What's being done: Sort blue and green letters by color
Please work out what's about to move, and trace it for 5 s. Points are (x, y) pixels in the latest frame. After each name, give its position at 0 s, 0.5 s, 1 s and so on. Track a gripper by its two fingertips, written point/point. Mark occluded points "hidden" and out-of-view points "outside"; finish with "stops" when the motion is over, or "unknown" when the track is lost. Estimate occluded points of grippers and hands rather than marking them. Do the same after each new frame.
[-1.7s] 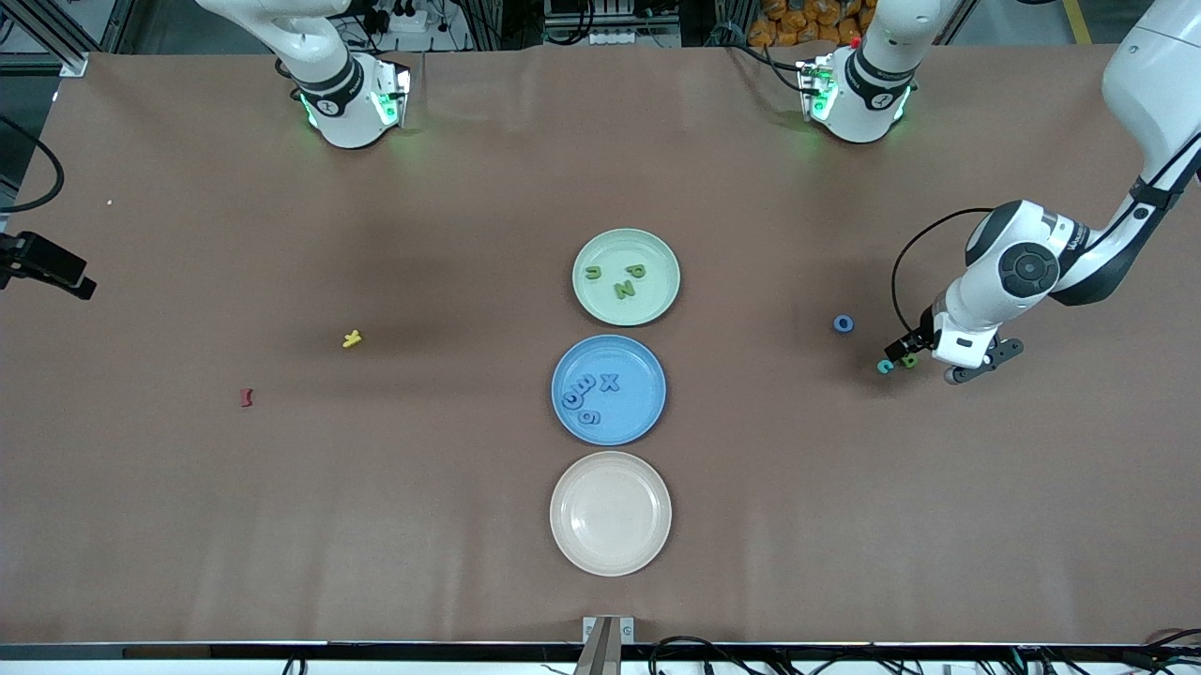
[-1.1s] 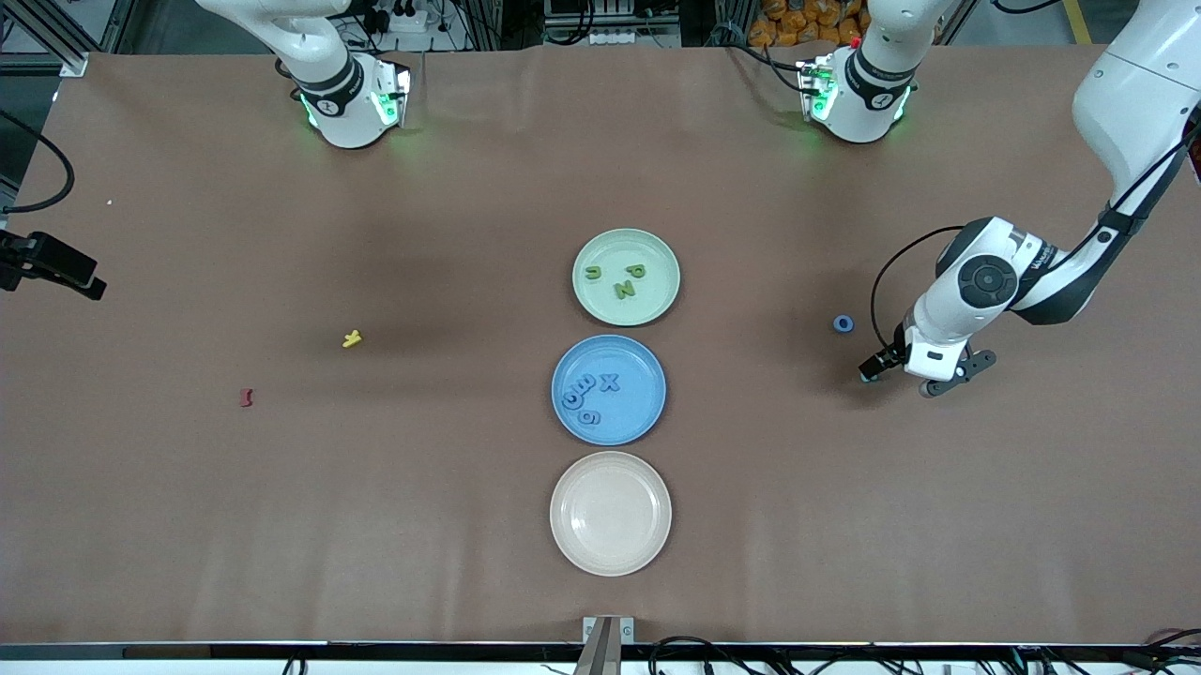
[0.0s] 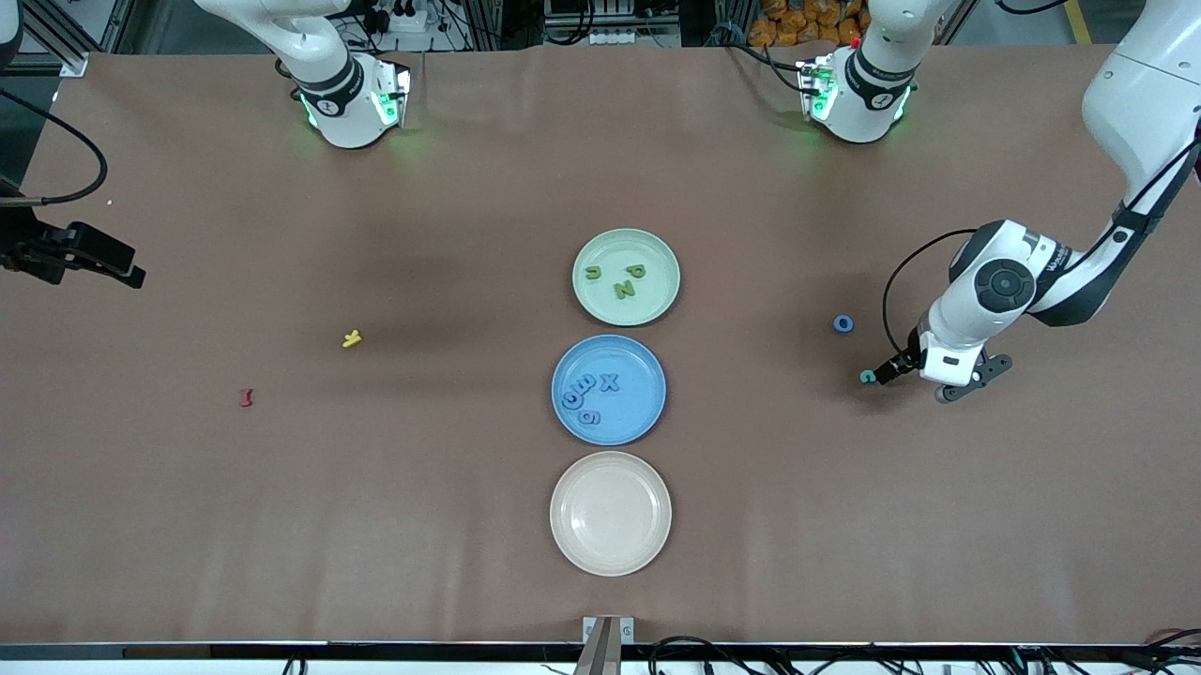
robot's left gripper: (888, 378)/(927, 355) (892, 376)/(930, 352) (887, 375)/(923, 350) (883, 374)/(919, 350) (895, 372)/(909, 362) (889, 384)/(902, 374) (852, 389)/(864, 378) (748, 366)/(758, 353) (643, 322)/(652, 309) (598, 284)/(608, 271) (596, 276)/(605, 262)
robot's right gripper: (65, 277)/(139, 280) (65, 277)/(139, 280) (68, 280)/(142, 283) (72, 284)/(145, 288) (72, 284)/(145, 288) (75, 287)/(147, 291) (78, 294)/(150, 297) stops

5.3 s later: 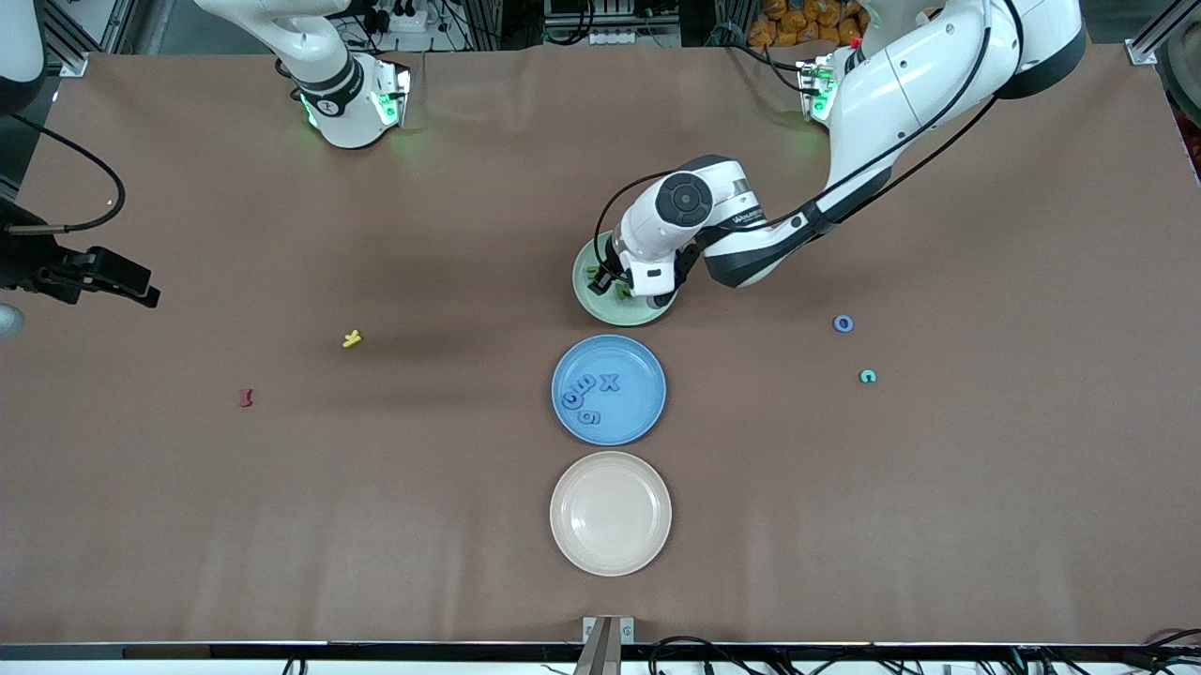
robot's left gripper: (599, 278)/(608, 265) (593, 275)/(603, 260) (589, 288)/(614, 251) (604, 307)/(628, 267) (685, 366)/(700, 318) (742, 387)/(758, 339) (798, 406)/(821, 361) (807, 391)/(847, 356) (824, 351)/(877, 332) (913, 305)/(975, 287) (965, 295)/(1033, 277)

